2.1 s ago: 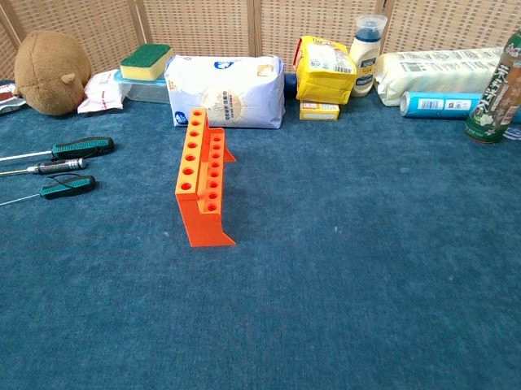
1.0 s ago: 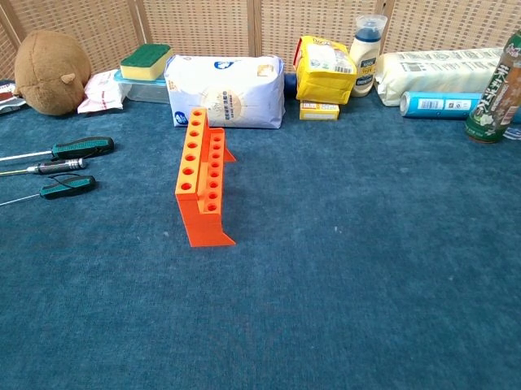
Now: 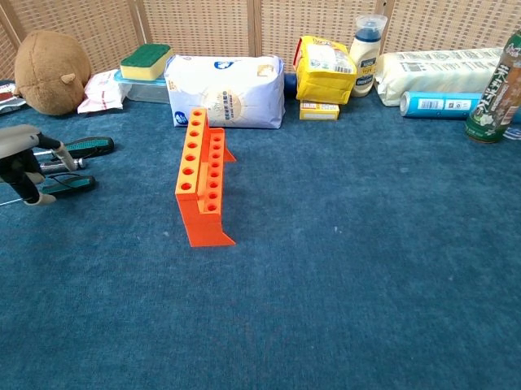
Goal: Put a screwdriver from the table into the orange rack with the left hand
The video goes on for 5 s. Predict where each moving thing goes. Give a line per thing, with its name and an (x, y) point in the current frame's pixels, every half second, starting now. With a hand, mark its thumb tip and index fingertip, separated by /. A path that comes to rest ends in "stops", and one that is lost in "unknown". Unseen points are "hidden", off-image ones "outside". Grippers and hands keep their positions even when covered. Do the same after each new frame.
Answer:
teal and black screwdriver with loop: (55, 190) (55, 190) (55, 191) (52, 191) (52, 188) (46, 165) (27, 111) (16, 70) (22, 66) (92, 63) (136, 84)
left robot hand: (54, 199)/(73, 168) (73, 197)/(91, 178) (68, 197)/(84, 177) (67, 197)/(82, 180) (66, 194)/(82, 177) (57, 171)/(76, 154) (29, 114)/(52, 92) (5, 58)/(24, 25) (10, 37)/(14, 5) (62, 39)/(85, 6) (116, 72)/(142, 33)

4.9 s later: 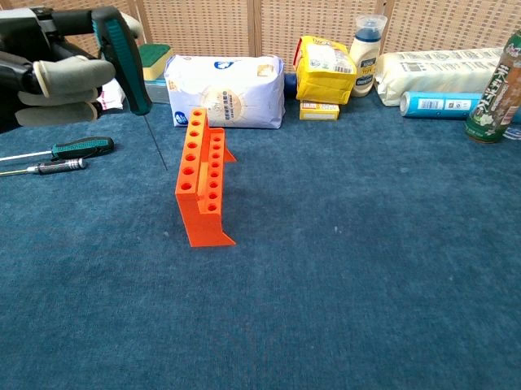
teal and black screwdriver with loop: (133, 83) (148, 88) (156, 96) (162, 103) (167, 107) (172, 113) (176, 121) (180, 136) (183, 154) (183, 160) (184, 163)
left robot hand: (112, 71)/(139, 32) (130, 78)/(155, 40) (143, 86)/(167, 51) (150, 94)/(173, 60) (155, 97)/(177, 65) (161, 104)/(183, 72) (165, 113)/(186, 82) (170, 129)/(191, 98) (173, 147)/(194, 117) (175, 154)/(197, 124) (173, 157)/(197, 122)

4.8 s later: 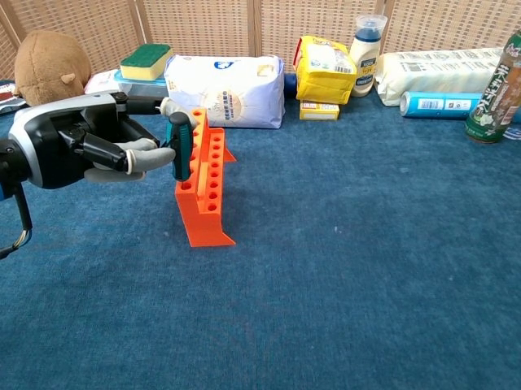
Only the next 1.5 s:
teal and black screwdriver with loop: (182, 160) (188, 167) stops
left robot hand: (173, 154)/(195, 125) (173, 160)/(199, 116) (138, 137)/(169, 73) (40, 75)/(39, 32)

